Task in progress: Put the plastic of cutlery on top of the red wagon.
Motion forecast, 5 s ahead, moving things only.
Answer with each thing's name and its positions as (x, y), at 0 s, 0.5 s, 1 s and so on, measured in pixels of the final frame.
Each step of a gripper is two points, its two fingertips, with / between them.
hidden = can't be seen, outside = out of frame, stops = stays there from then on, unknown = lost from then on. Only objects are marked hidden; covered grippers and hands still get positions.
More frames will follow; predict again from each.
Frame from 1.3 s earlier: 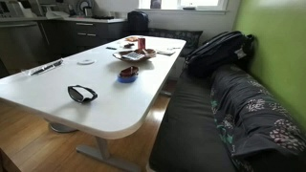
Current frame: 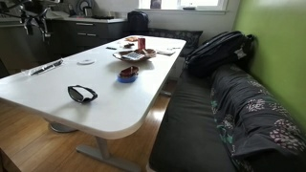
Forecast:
clear plastic cutlery packet: (45, 68) (45, 68) (45, 68) (45, 68) (45, 68) (45, 68) (49, 65) (53, 61) (62, 59) (68, 51) (78, 40)
gripper: (46, 41)/(31, 35) (49, 45)/(38, 40) (49, 54)/(41, 50) (50, 60)/(42, 56) (55, 63)/(47, 60) (57, 67)/(52, 64) (60, 63)/(57, 62) (65, 60)/(63, 58) (76, 59)/(75, 58) (83, 48)/(84, 49) (86, 39)/(86, 41)

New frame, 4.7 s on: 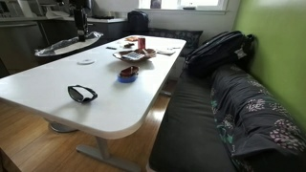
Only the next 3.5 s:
clear plastic cutlery packet: (69, 45) (85, 35) (97, 34) (105, 39) (113, 48) (120, 57) (123, 64) (126, 72)
gripper: (83, 42)/(84, 44) (98, 31)/(97, 34) (116, 31)/(112, 34) (118, 41)/(115, 43) (134, 56)/(130, 58) (128, 54)/(125, 56) (131, 62)/(128, 63) (133, 64)/(129, 66)

